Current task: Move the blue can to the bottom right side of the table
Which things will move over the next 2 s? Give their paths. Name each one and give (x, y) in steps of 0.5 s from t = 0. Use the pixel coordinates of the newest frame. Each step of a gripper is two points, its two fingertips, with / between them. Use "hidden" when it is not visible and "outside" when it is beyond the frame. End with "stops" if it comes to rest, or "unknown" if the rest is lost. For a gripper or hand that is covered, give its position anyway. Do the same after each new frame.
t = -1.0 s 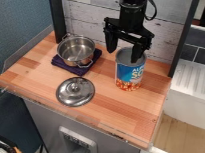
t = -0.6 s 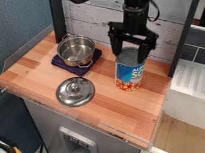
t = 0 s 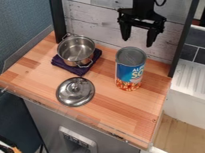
blue alphabet soup can: (130, 69) (130, 70) (127, 76) (119, 90) (117, 97)
black robot gripper: (126, 41)/(148, 47) (124, 49)/(146, 57) (121, 62)/(144, 71) (114, 71)/(138, 80) (112, 75)/(136, 86)

